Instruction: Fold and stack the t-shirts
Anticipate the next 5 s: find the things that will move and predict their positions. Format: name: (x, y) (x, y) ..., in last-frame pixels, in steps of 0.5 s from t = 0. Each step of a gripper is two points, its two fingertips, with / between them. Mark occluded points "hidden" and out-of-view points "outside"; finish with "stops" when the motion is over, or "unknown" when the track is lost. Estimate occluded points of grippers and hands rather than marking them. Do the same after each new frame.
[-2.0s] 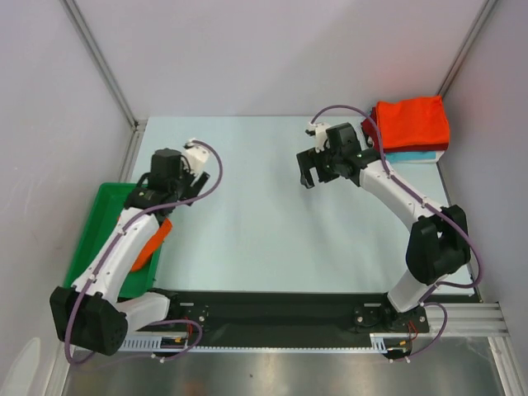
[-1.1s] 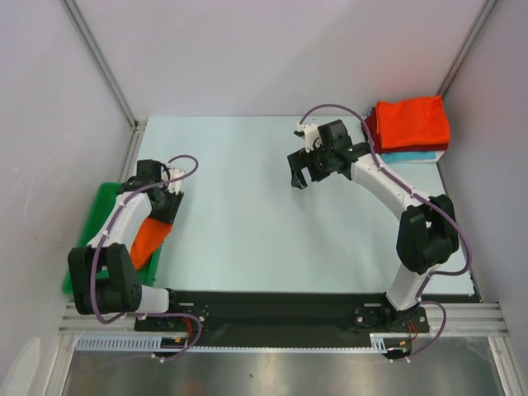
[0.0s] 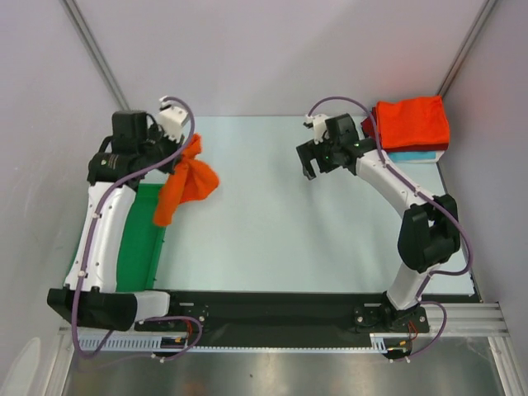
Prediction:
orange t-shirt: (185, 181) (249, 181) (278, 181) (281, 187) (281, 189) (279, 189) (282, 188) (300, 183) (302, 166) (311, 174) (316, 175)
robot's left gripper: (181, 158)/(181, 158) (242, 146)/(242, 146) (277, 154)/(277, 154) (287, 143)/(297, 156) (239, 135)/(259, 151) (221, 153)/(242, 169) (217, 156)/(239, 172) (208, 143)/(232, 158) (210, 128)/(233, 142) (263, 175)/(273, 191) (308, 208)/(315, 220)
robot's right gripper: (305, 173)/(328, 161) (331, 152)/(354, 143) (338, 195)/(354, 178) (325, 217)/(329, 195) (310, 217)/(310, 202) (307, 208)/(304, 193) (303, 199)/(303, 199) (292, 132)/(292, 132) (302, 72)/(302, 72) (335, 108)/(335, 108) (352, 115)/(352, 115)

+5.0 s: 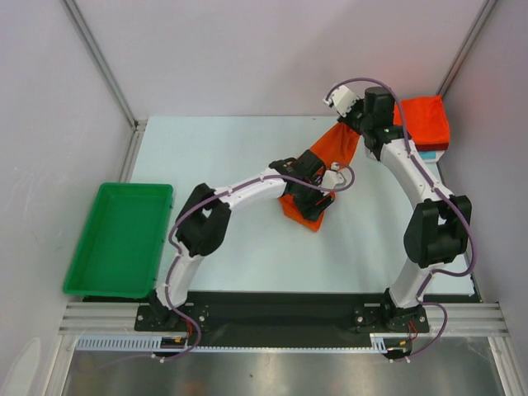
orange t-shirt: (317, 175) (318, 175) (319, 172) (330, 192) (325, 207) (311, 212) stops
robot's left gripper: (309, 208)/(316, 220) (318, 216)/(321, 221) (278, 190)/(278, 190) (228, 160)/(228, 160) (228, 165)/(229, 166) (236, 148)/(249, 158) (228, 164)/(238, 170) (231, 167)/(238, 172) (235, 167)/(235, 167) (233, 166)/(233, 166) (228, 170)/(228, 170)
robot's right gripper: (353, 114)/(353, 114) (359, 114)/(359, 114) (366, 116)/(366, 116) (400, 120)/(400, 120) (370, 181)/(370, 181) (370, 161)/(370, 161) (368, 164)/(368, 164) (366, 163)/(366, 163) (365, 163)/(365, 163) (369, 177)/(384, 164) (346, 265)/(343, 252)

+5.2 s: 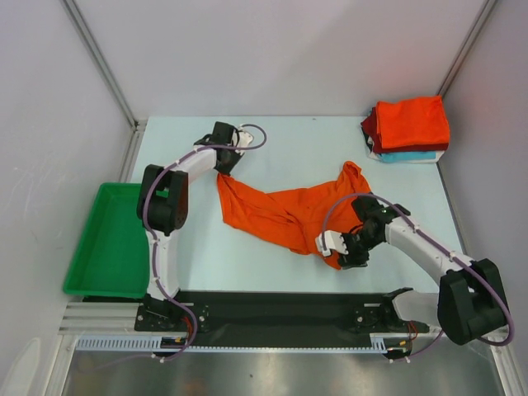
orange t-shirt: (307, 214) (307, 214) (307, 214) (306, 208) (303, 180) (315, 146) (330, 160) (309, 214) (291, 229) (286, 217) (285, 206)
robot's left gripper: (227, 171)/(227, 171) (226, 172)/(226, 172) (226, 172)/(226, 172) (229, 165)/(229, 165) (226, 90)/(226, 90) (207, 59)/(207, 59) (144, 51)/(144, 51) (199, 116)/(199, 116) (214, 156)/(214, 156) (200, 138)/(200, 138) (203, 137)/(203, 137)
robot's right gripper: (343, 268)/(338, 255) (338, 269)/(333, 257) (338, 271)/(335, 266) (333, 223)/(333, 223) (362, 111)/(362, 111) (421, 65)/(421, 65) outside (396, 76)/(396, 76) (344, 140)/(344, 140) (336, 112)/(336, 112) (339, 122)/(339, 122)

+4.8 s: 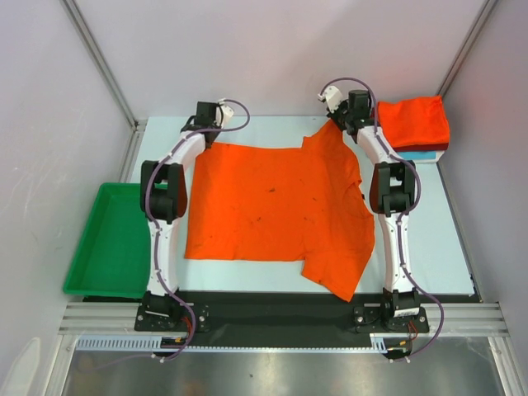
orange t-shirt: (285, 206) (285, 208) (286, 220) (286, 225) (286, 225) (286, 225) (286, 226) (286, 227) (286, 227) (286, 226) (286, 218)
robot's left gripper: (201, 139)/(201, 139) (201, 130)/(201, 130) (196, 162)/(196, 162) (185, 160)/(195, 165) (201, 177)/(205, 179) (203, 183)/(206, 184) (203, 182)/(206, 184) (203, 177)/(206, 178) (202, 182)/(207, 185) (202, 182)/(206, 184) (201, 179)/(204, 180)
robot's right gripper: (337, 118)/(337, 118) (343, 117)/(343, 117) (345, 163)/(345, 163) (344, 185)/(350, 176) (330, 188)/(334, 184) (320, 193)/(322, 190) (317, 200)/(318, 198) (322, 203)/(323, 200) (344, 181)/(350, 176) (347, 185)/(353, 180) (350, 176)/(356, 171)

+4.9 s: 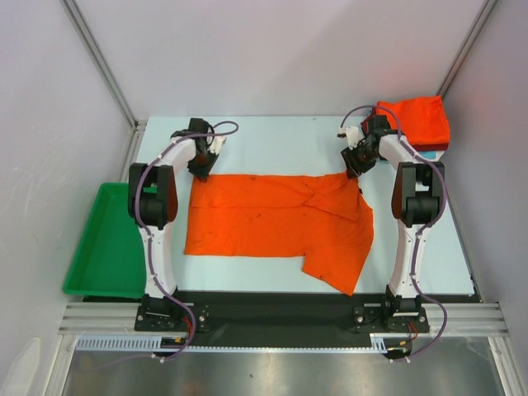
orange t-shirt: (285, 221) (288, 206) stops
robot's left gripper: (201, 180)/(205, 181) (198, 164)/(202, 165) (207, 142)/(214, 146) (200, 182)/(205, 185) (197, 184)/(202, 187) (198, 185)/(202, 187) (198, 184)/(202, 186) (199, 183)/(203, 185) (198, 178)/(203, 181) stops
robot's right gripper: (349, 177)/(356, 173) (350, 162)/(357, 158) (352, 141)/(361, 135) (325, 172)/(330, 164) (317, 176)/(322, 168) (315, 180)/(317, 177) (314, 179)/(314, 178) (312, 188)/(313, 187) (304, 202)/(305, 198) (320, 180)/(323, 176) (328, 197)/(330, 194)

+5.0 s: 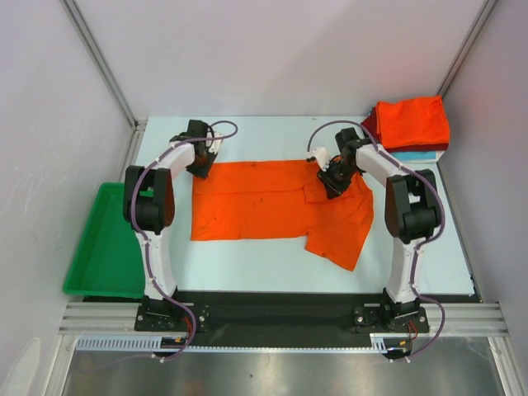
orange t-shirt: (288, 204) (288, 204) (288, 204) (288, 203) (287, 199) (287, 199) (287, 199) (287, 199) (287, 199) (287, 197) (286, 192)
robot's left gripper: (199, 176)/(204, 178) (200, 173)/(206, 175) (199, 167)/(207, 170) (197, 164)/(205, 167) (192, 151)/(201, 155) (198, 151)/(206, 154) (199, 158)/(206, 161) (199, 160)/(207, 164) (196, 162)/(203, 166) (195, 158)/(203, 162) (196, 148)/(204, 153)
robot's right gripper: (328, 198)/(330, 195) (333, 192)/(336, 189) (346, 163)/(349, 160) (348, 166)/(351, 163) (346, 160)/(350, 157) (358, 153)/(362, 151) (353, 168)/(357, 166) (358, 168)/(360, 167) (361, 169)/(364, 168) stops

